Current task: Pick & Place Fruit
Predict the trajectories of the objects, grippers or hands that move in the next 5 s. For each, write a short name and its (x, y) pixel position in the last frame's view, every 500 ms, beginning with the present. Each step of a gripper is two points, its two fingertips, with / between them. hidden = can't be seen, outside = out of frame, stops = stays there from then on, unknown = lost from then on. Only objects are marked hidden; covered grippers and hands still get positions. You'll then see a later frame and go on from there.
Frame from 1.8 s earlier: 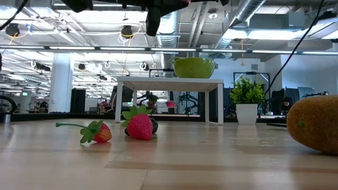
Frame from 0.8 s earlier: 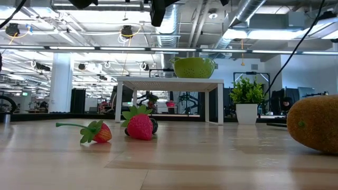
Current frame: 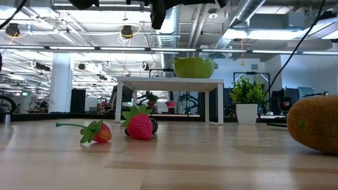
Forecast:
small red-orange strawberry: hidden hidden hidden hidden (195, 37) (203, 50) (206, 54) (206, 54) hidden hidden hidden
robot's left gripper: outside outside outside outside outside/(189, 1) outside/(189, 2) outside/(188, 3) outside/(189, 2) outside/(188, 2) outside (182, 2)/outside
robot's right gripper: outside/(184, 7) outside/(183, 7) outside/(180, 3) (178, 6)/(181, 10) (188, 40)/(191, 42) (199, 54)/(202, 56) (200, 56)/(204, 58) (199, 55)/(204, 58) (190, 45)/(195, 49) (192, 28)/(194, 33) (203, 12)/(205, 17)

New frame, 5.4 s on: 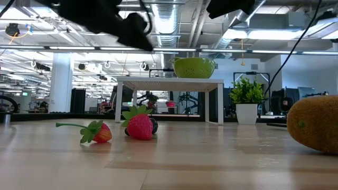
long-stemmed strawberry: (96, 132) (96, 132) (96, 132) (96, 132) (96, 132) (93, 132) (90, 132) (88, 131) (88, 131) (128, 64) (152, 23)
robot's left gripper: (151, 48)/(126, 34) (108, 62)/(56, 49) (104, 101)/(51, 107) (118, 83)/(79, 103) (110, 99)/(74, 119) (106, 106)/(62, 131) (108, 111)/(71, 130) (97, 121)/(75, 131) (88, 125)/(87, 125) (133, 72)/(133, 72) outside
robot's right gripper: (208, 13)/(210, 18) (205, 17)/(208, 22) (205, 17)/(207, 22) (204, 19)/(207, 23) (205, 19)/(207, 23) (204, 19)/(207, 23) (204, 19)/(207, 23) (204, 19)/(207, 23) (204, 18)/(206, 22) (204, 18)/(206, 22) (197, 10)/(199, 14)

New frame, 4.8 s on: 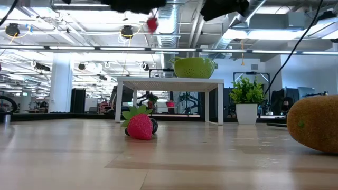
long-stemmed strawberry: (152, 23) hidden hidden hidden hidden hidden hidden hidden hidden hidden (193, 8)
robot's left gripper: (165, 4)/(164, 4) outside outside outside outside outside outside outside outside outside outside
robot's right gripper: (202, 16)/(205, 21) (192, 3)/(195, 8) outside outside outside outside outside outside outside outside (185, 9)/(187, 12)

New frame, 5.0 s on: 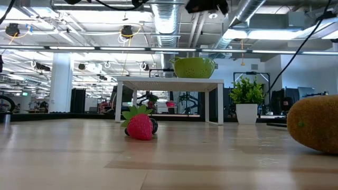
long-stemmed strawberry: (193, 8) (195, 26) (197, 43) (198, 55) hidden hidden hidden hidden hidden hidden hidden
robot's left gripper: outside outside outside outside outside outside outside outside (161, 24)/(152, 15) (155, 80)/(139, 80) (155, 104)/(145, 105)
robot's right gripper: (185, 9)/(187, 12) (199, 36)/(201, 38) (193, 55)/(195, 56) (193, 55)/(197, 57) (191, 48)/(197, 51) (183, 10)/(187, 16) outside outside outside outside outside

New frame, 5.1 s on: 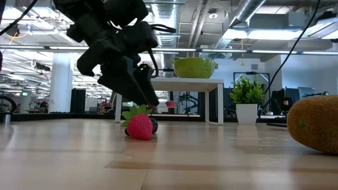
small dark berry: hidden hidden hidden hidden (160, 103) (164, 67) hidden hidden hidden hidden hidden
robot's left gripper: (156, 105)/(144, 105) (157, 118)/(143, 124) (156, 126)/(144, 132) (155, 127)/(147, 130) (158, 119)/(152, 123) (165, 30)/(164, 30) outside outside outside stops

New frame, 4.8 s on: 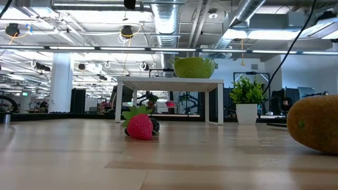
small dark berry: hidden hidden hidden (172, 4) (186, 35) hidden hidden hidden hidden hidden hidden
robot's left gripper: outside outside outside outside outside outside outside outside outside/(171, 0) (158, 23)/(146, 17) (134, 75)/(103, 75)
robot's right gripper: outside outside outside outside (184, 35)/(187, 37) (192, 50)/(195, 52) (191, 50)/(195, 51) (191, 49)/(196, 52) (184, 41)/(191, 46) (193, 26)/(197, 32) (195, 17)/(199, 22)

